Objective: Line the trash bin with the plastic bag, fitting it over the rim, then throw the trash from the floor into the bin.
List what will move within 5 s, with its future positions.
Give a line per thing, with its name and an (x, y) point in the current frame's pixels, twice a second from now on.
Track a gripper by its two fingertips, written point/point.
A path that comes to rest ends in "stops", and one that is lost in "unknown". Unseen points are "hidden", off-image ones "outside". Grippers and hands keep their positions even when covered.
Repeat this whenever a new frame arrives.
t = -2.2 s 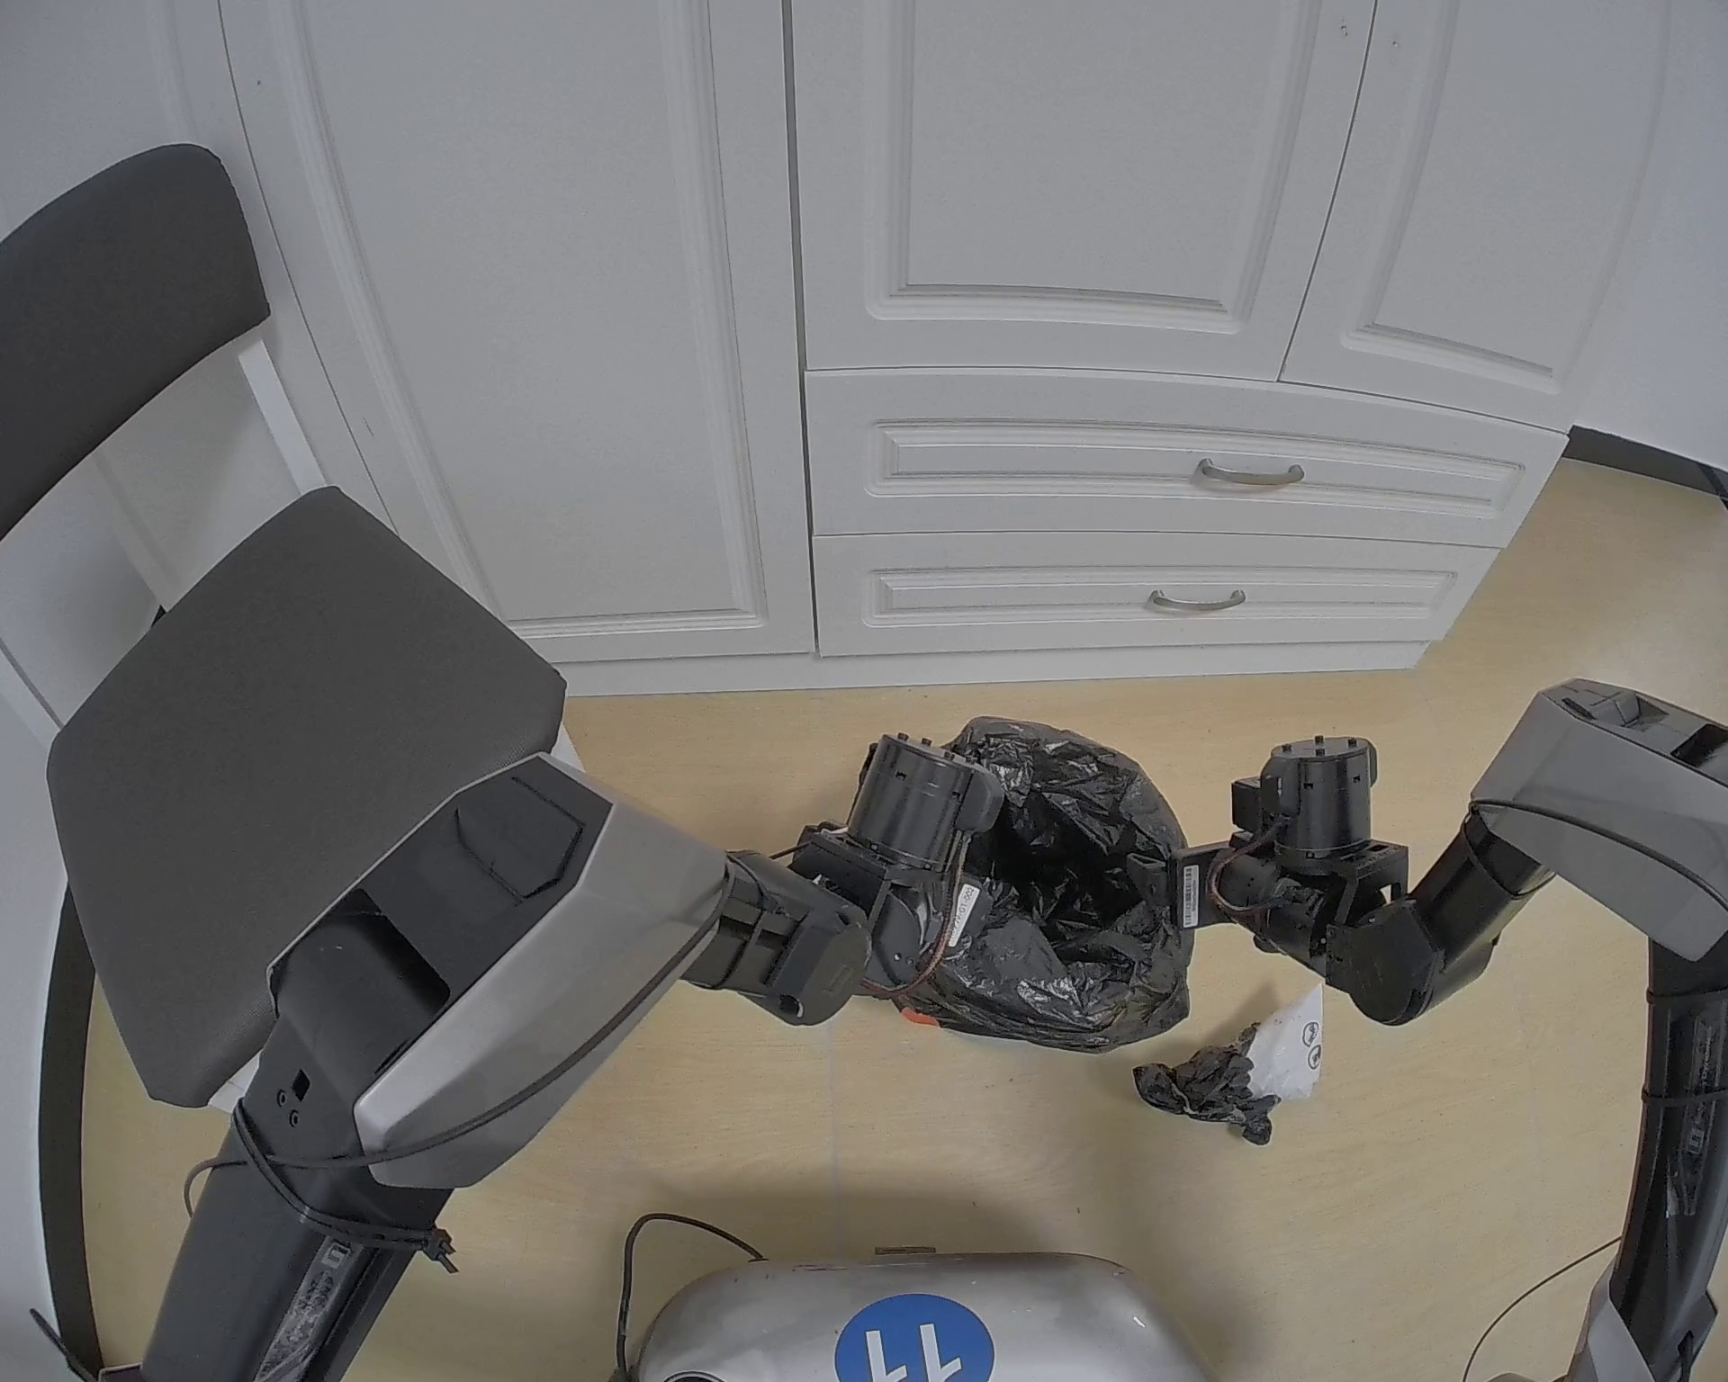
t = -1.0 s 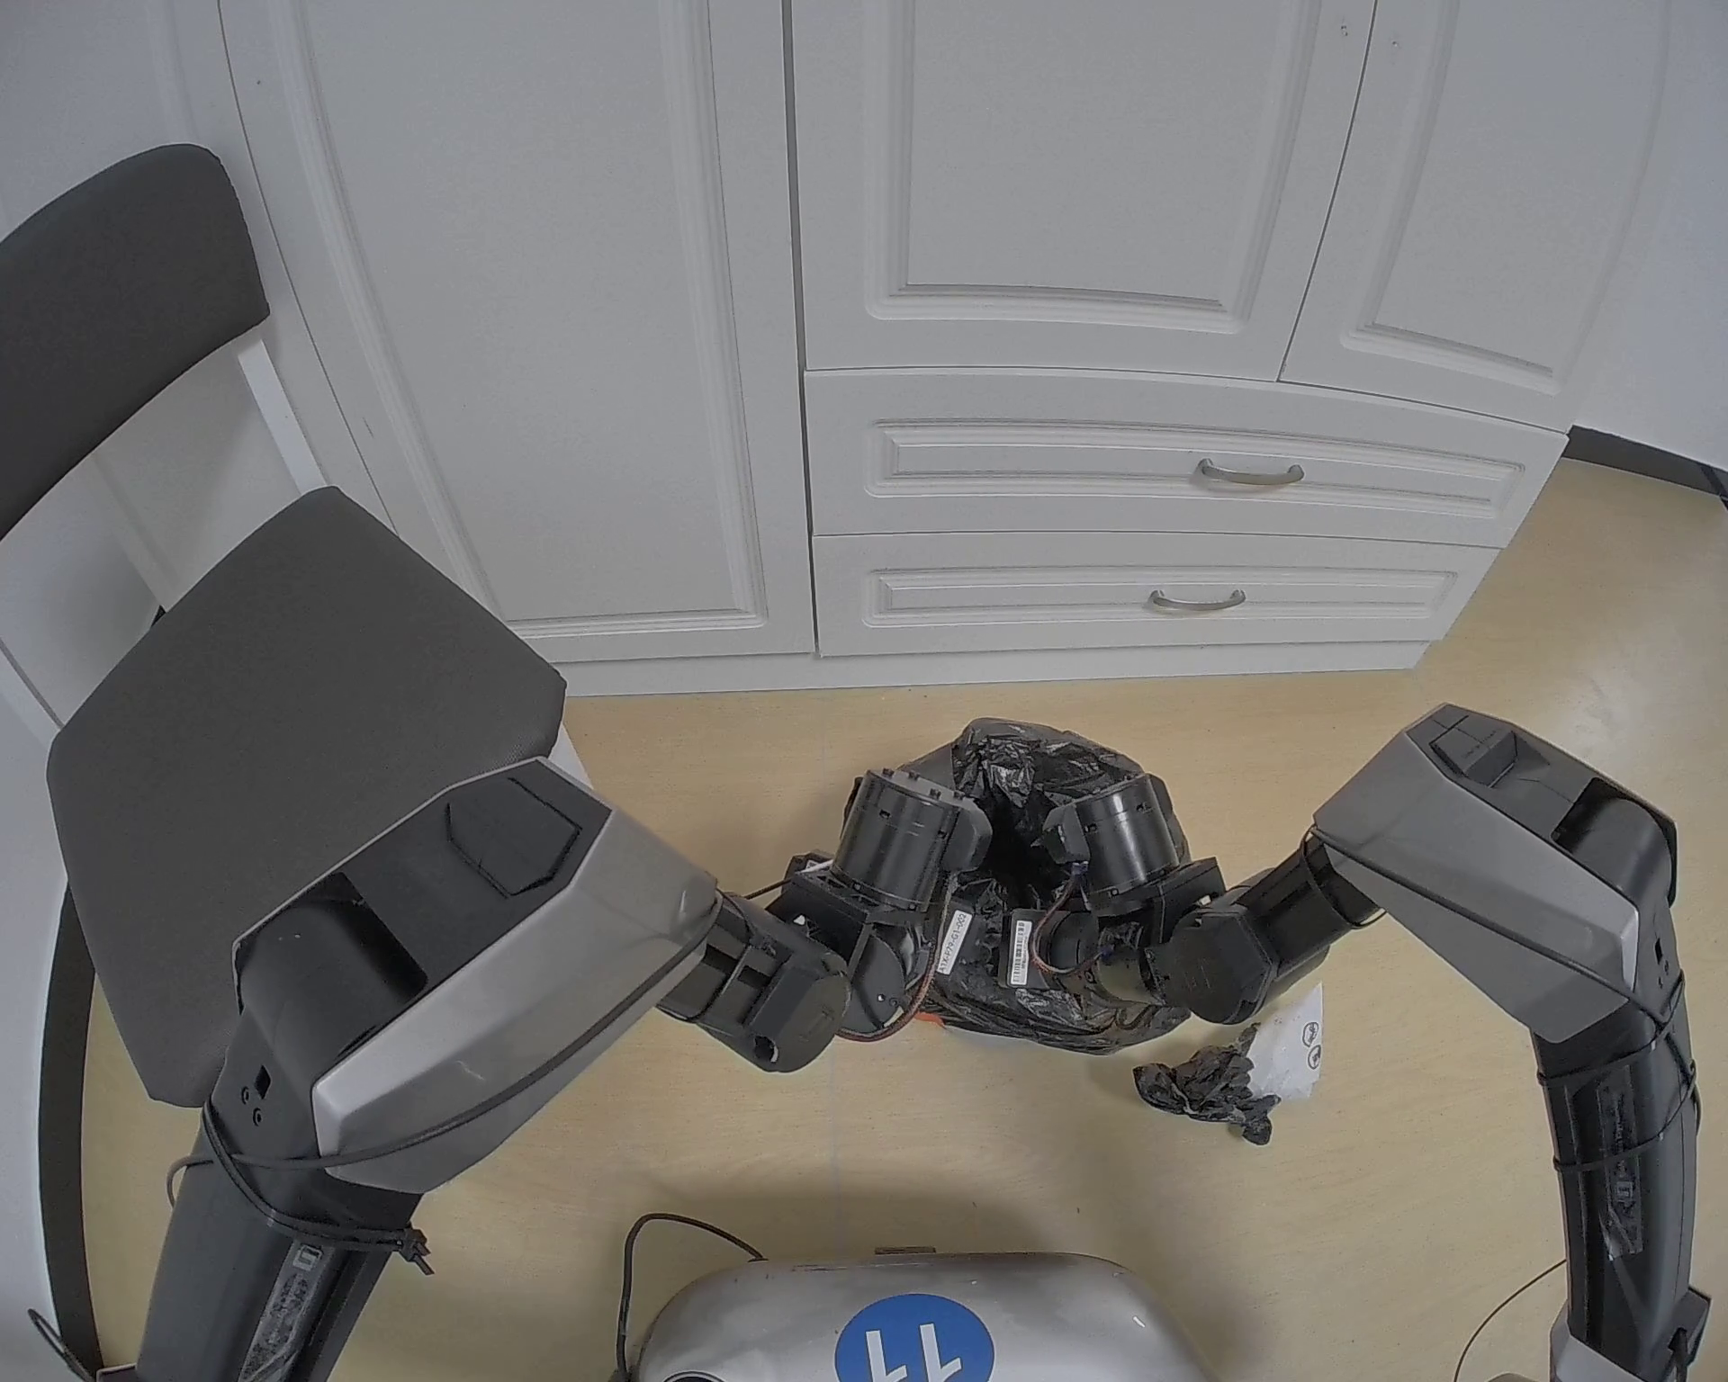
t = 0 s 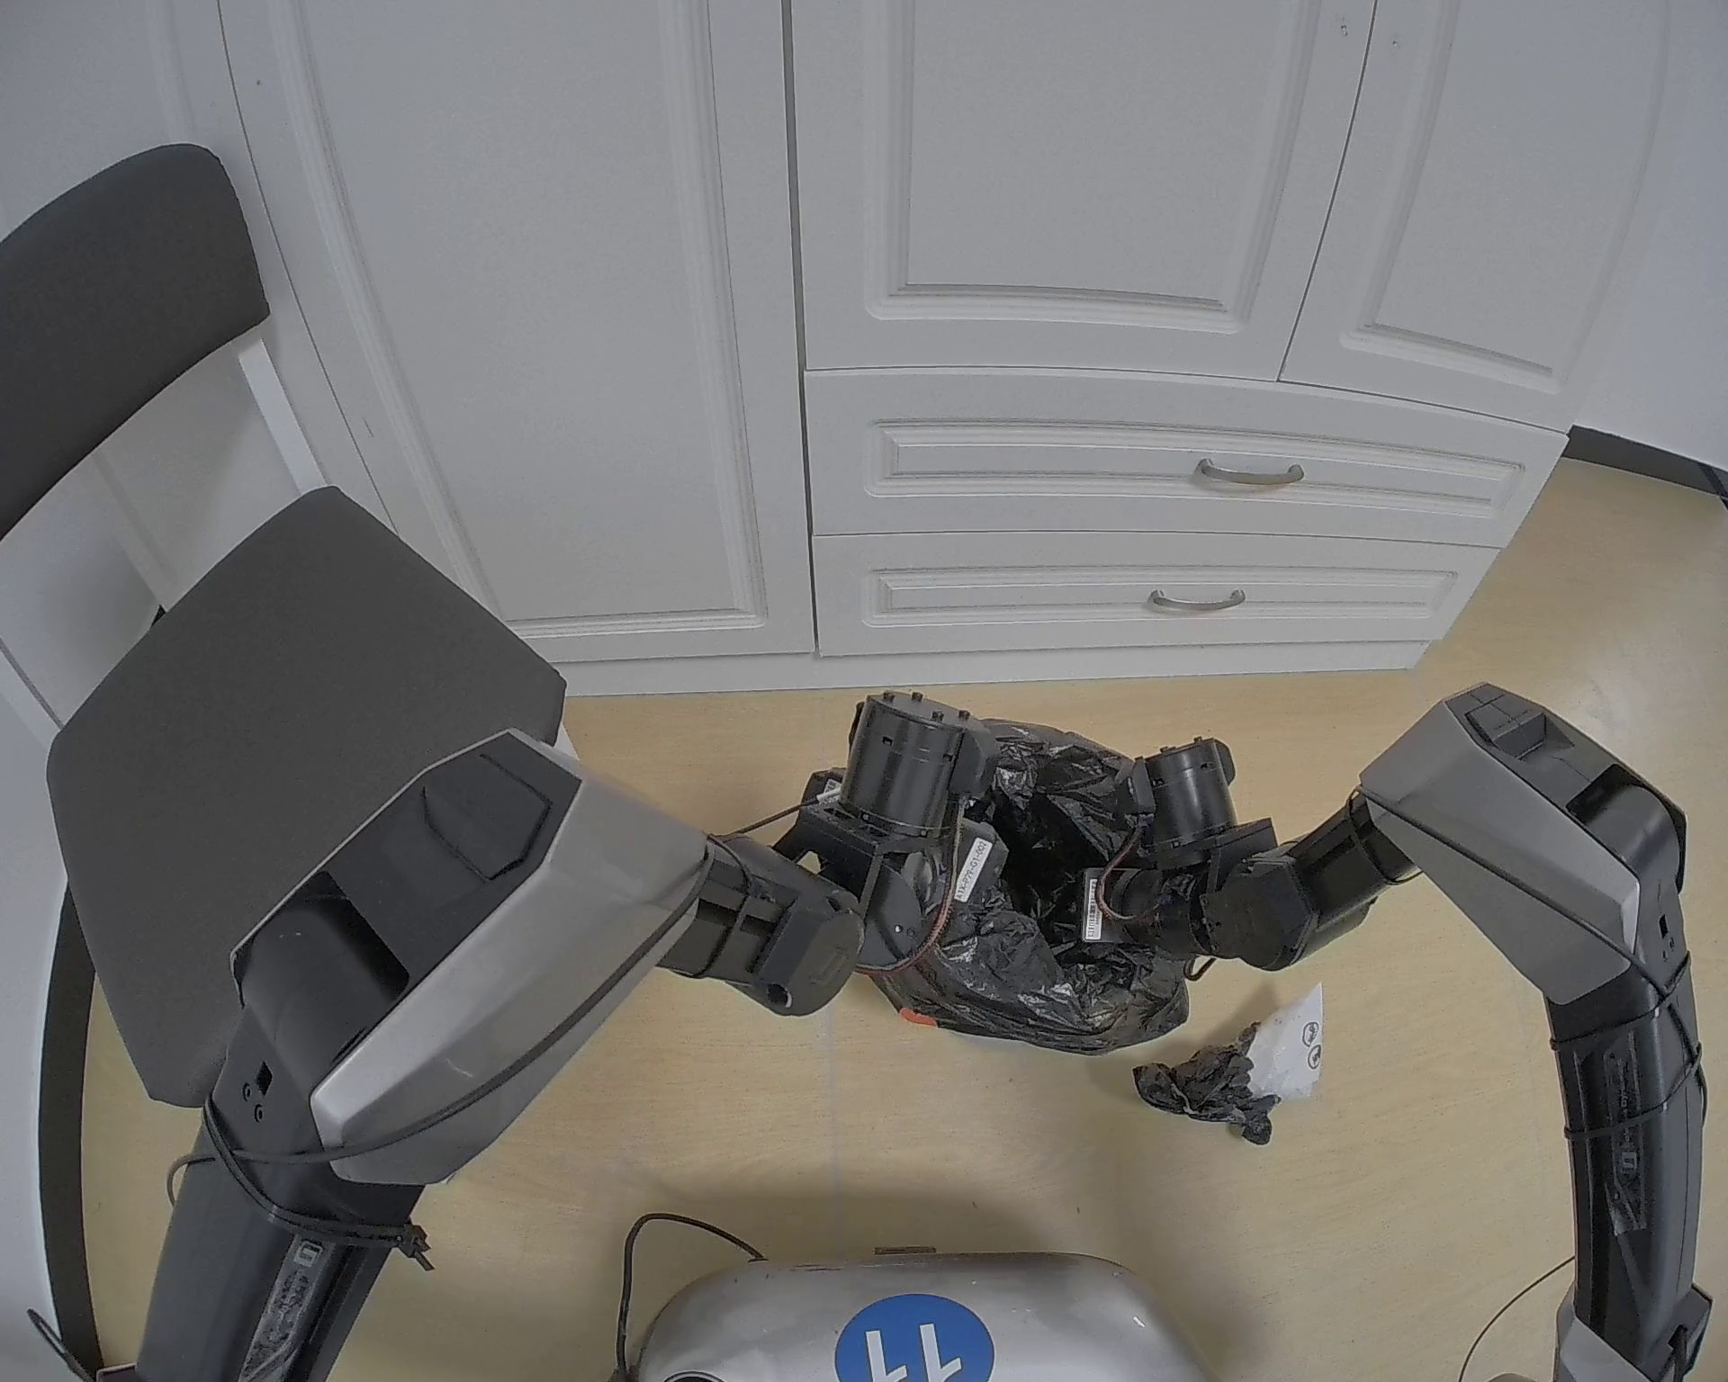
robot's left gripper: (854, 780)/(980, 832) (904, 789)/(1014, 851) (983, 862)/(989, 866) (947, 826)/(953, 829) (919, 813)/(925, 815) (976, 802)/(982, 805) (974, 810)/(981, 813) (738, 878)/(899, 933) (535, 904)/(709, 934) (476, 874)/(647, 892) (470, 836)/(645, 854)
robot's right gripper: (1108, 904)/(1114, 904) (1125, 906)/(1130, 906) (1131, 890)/(1137, 890) (1134, 881)/(1139, 881) (1147, 904)/(1153, 903) (1131, 883)/(1137, 883) (1147, 834)/(1236, 826) (1274, 896)/(1396, 850) (1402, 977)/(1500, 966) (1329, 923)/(1412, 951) (1283, 939)/(1368, 962)

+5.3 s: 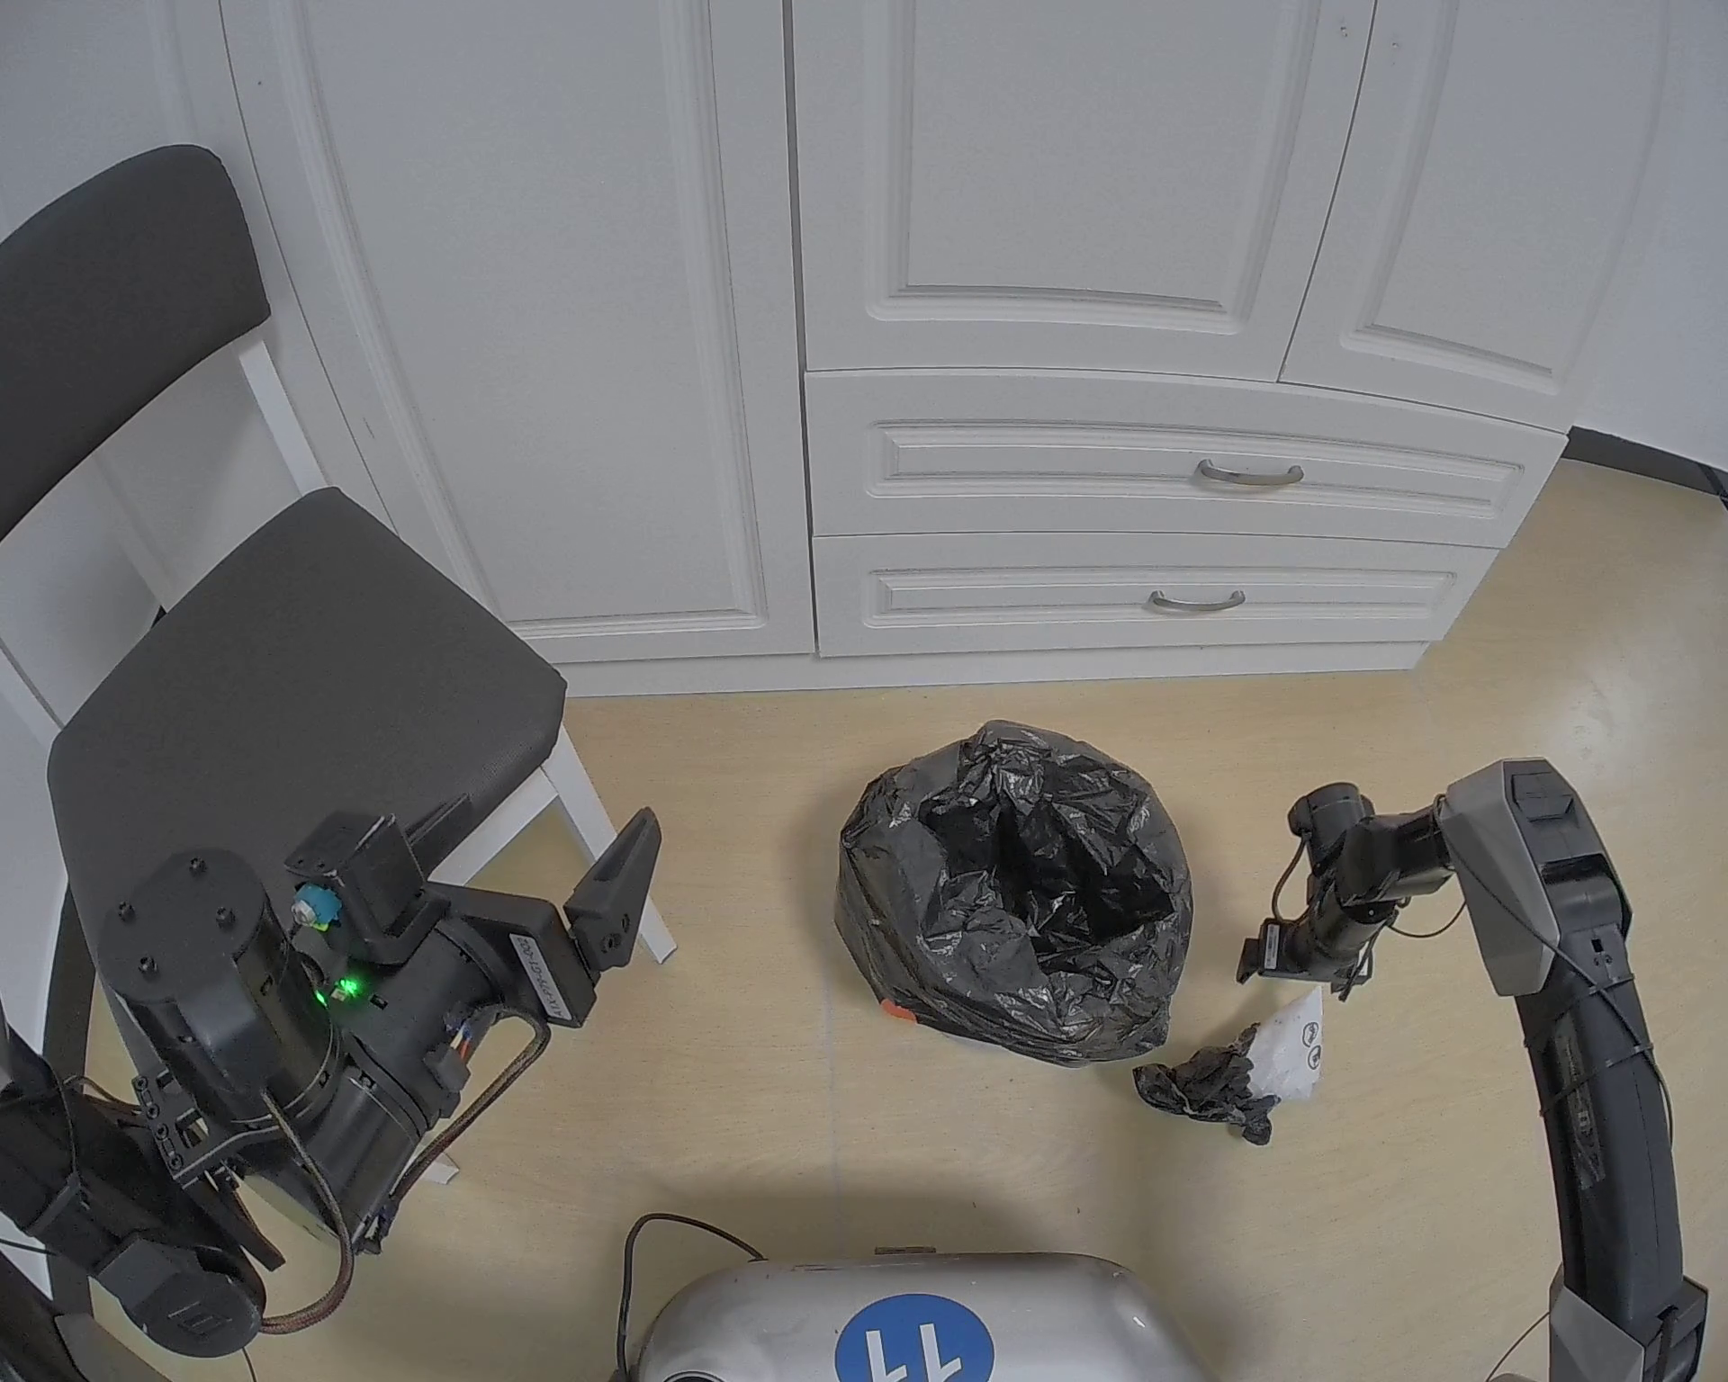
crumpled black and white trash: (1239, 1074) (1232, 1083) (1224, 1093) (1227, 1091) (1239, 1074) (1246, 1022) (1249, 932) (1258, 773) (1164, 689) (1086, 751) (1075, 852)
robot's left gripper: (468, 809)/(645, 825) (468, 797)/(647, 814) (473, 803)/(651, 820) (474, 811)/(652, 830) (463, 783)/(641, 795) (444, 768)/(626, 786) (416, 741)/(601, 760) stops
robot's right gripper: (1248, 977)/(1335, 985) (1219, 1019)/(1305, 1017) (1207, 1028)/(1290, 1016) (1250, 1014)/(1255, 1013) (1259, 1007)/(1265, 1006) (1267, 949)/(1272, 949) (1288, 869)/(1292, 871) (1322, 738)/(1326, 742) (1292, 535)/(1298, 538) (1133, 627)/(1140, 627) (1094, 776)/(1102, 772)

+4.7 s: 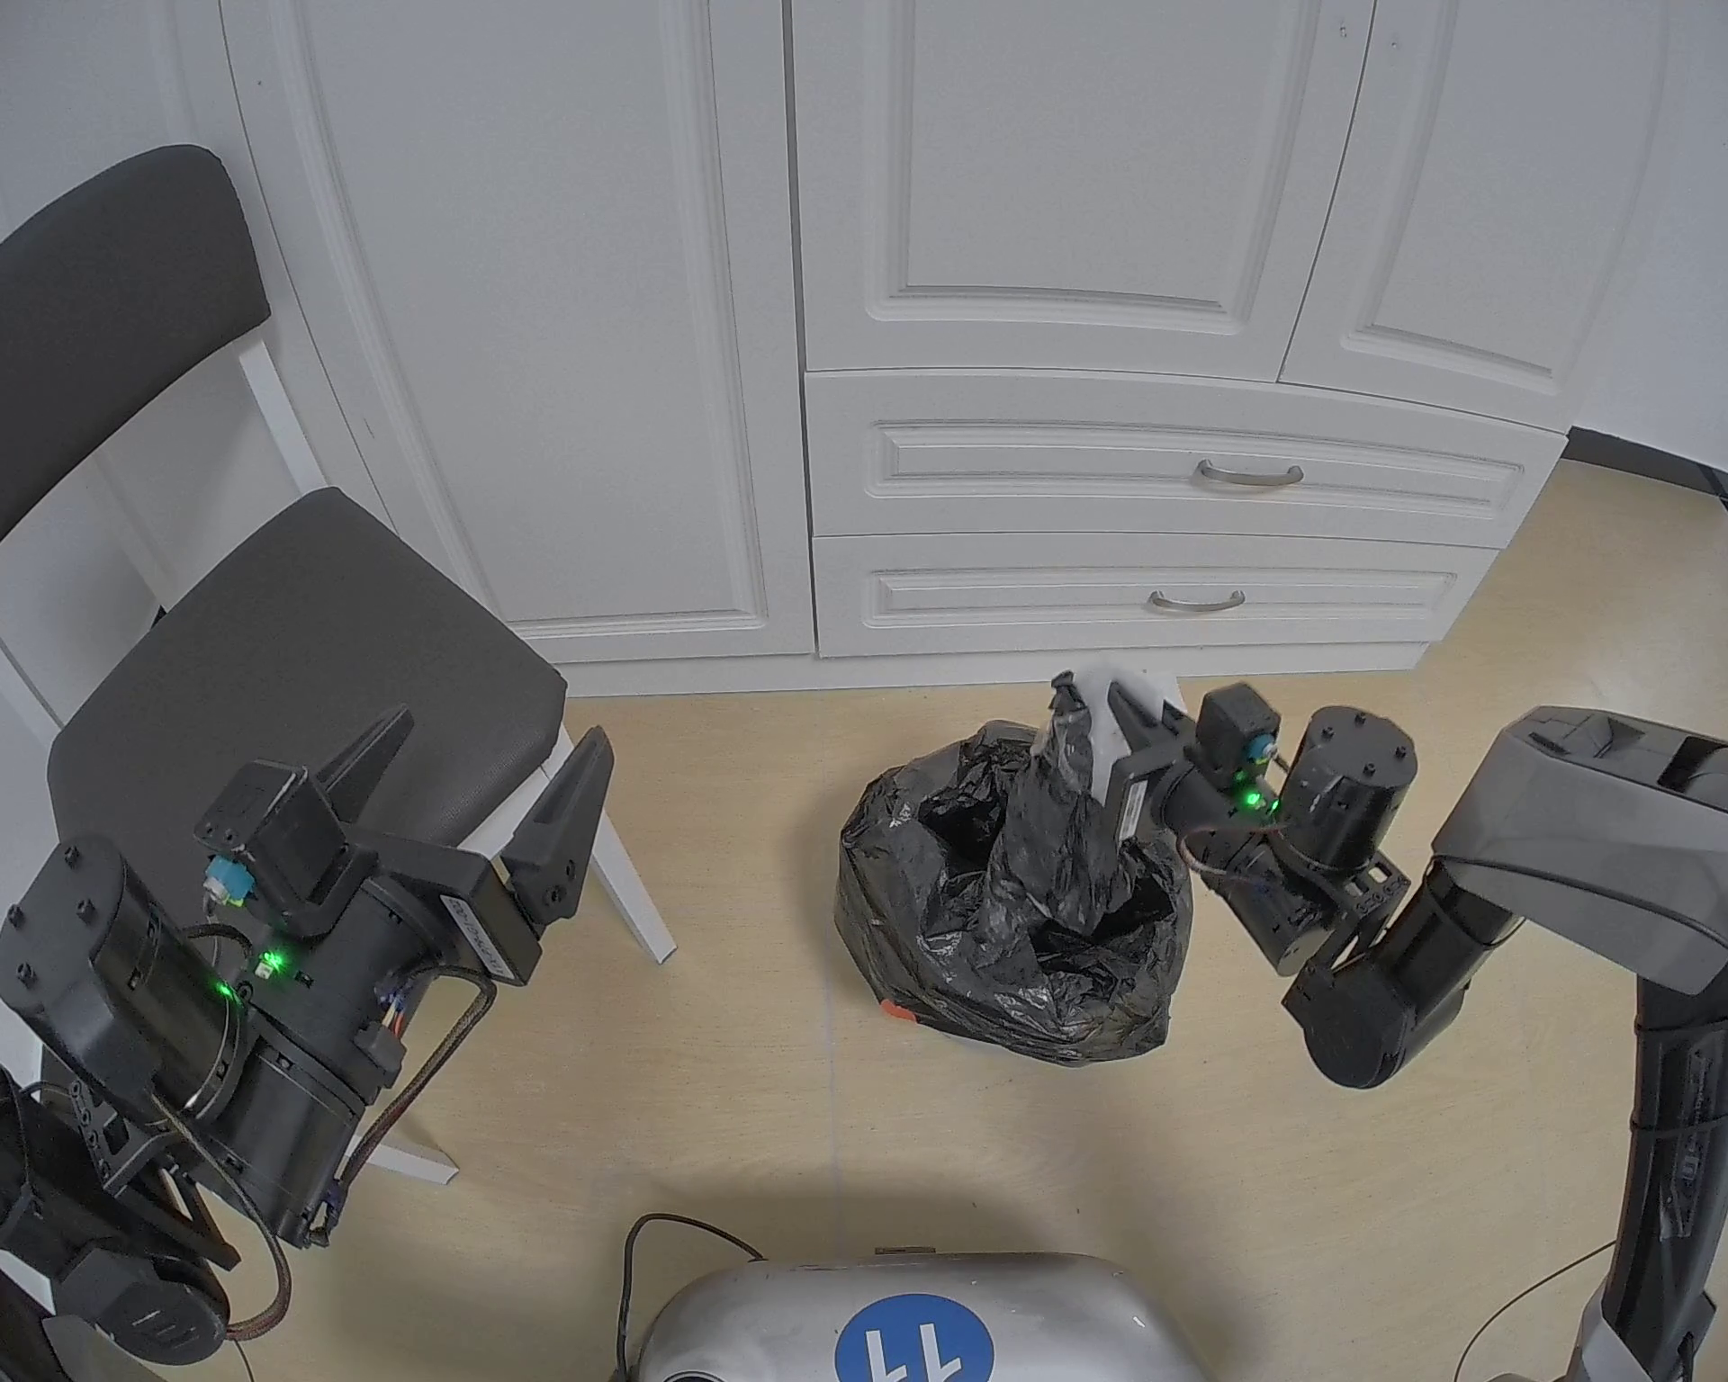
crumpled black and white trash: (1077, 802) (1070, 863) (1050, 838) (1044, 842) (1032, 870) stops
robot's left gripper: (408, 723)/(596, 746) (413, 730)/(600, 755) (413, 729)/(600, 754) (414, 731)/(602, 756) (413, 730)/(600, 755) (403, 717)/(591, 740) (193, 556)/(371, 553) outside/(56, 505) outside outside outside
robot's right gripper: (1114, 691)/(1122, 689) (1084, 777)/(1092, 774) (1073, 722)/(1081, 720) (1052, 740)/(1099, 724) (1021, 727)/(1150, 686) (1101, 738)/(1227, 699) (1364, 626)/(1475, 642) (1686, 544)/outside outside outside outside

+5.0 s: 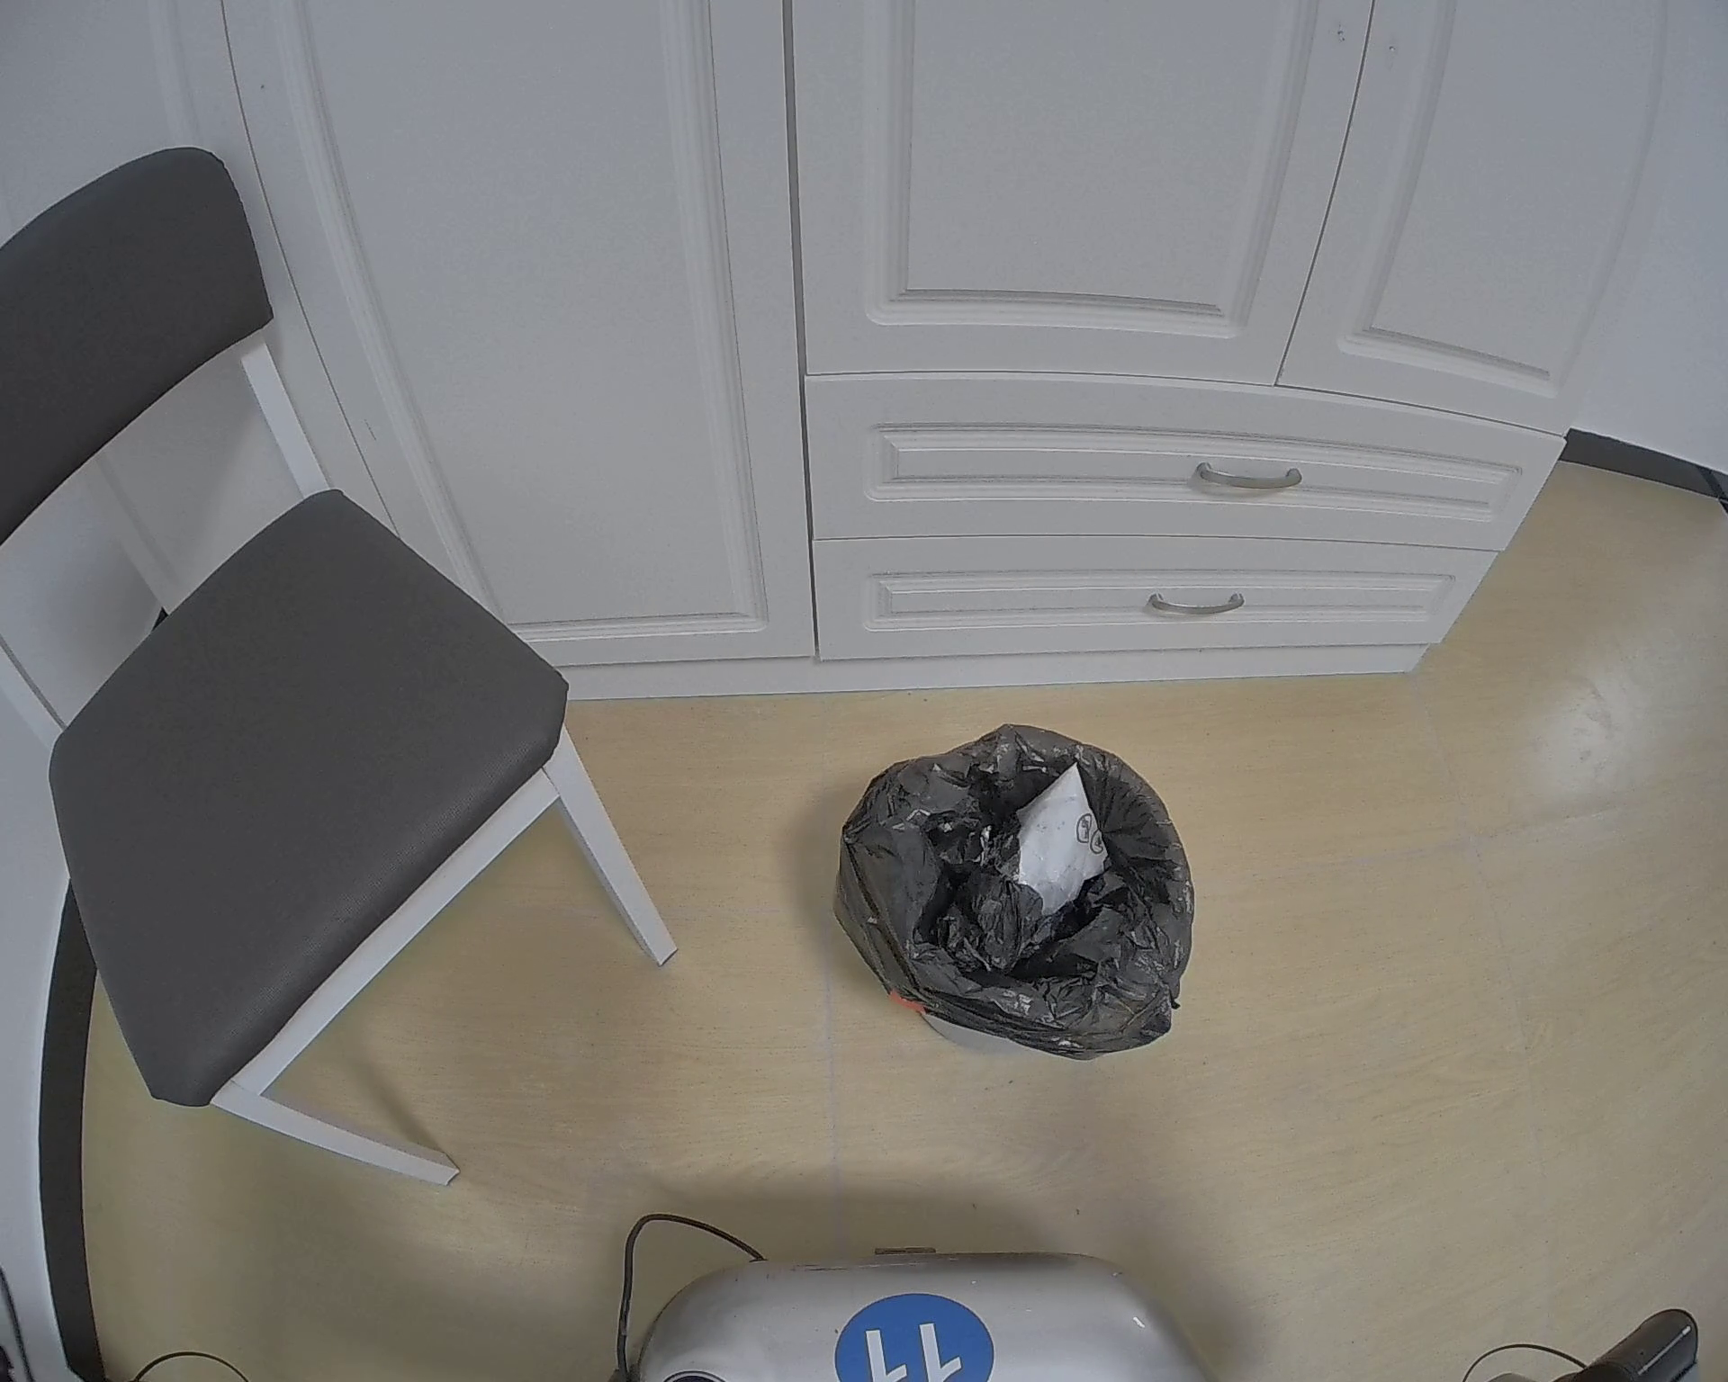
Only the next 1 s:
robot's left gripper: outside outside/(106, 1158) (71, 1160)/(195, 1221)
robot's right gripper: outside outside (1606, 1180)/(1700, 1105)

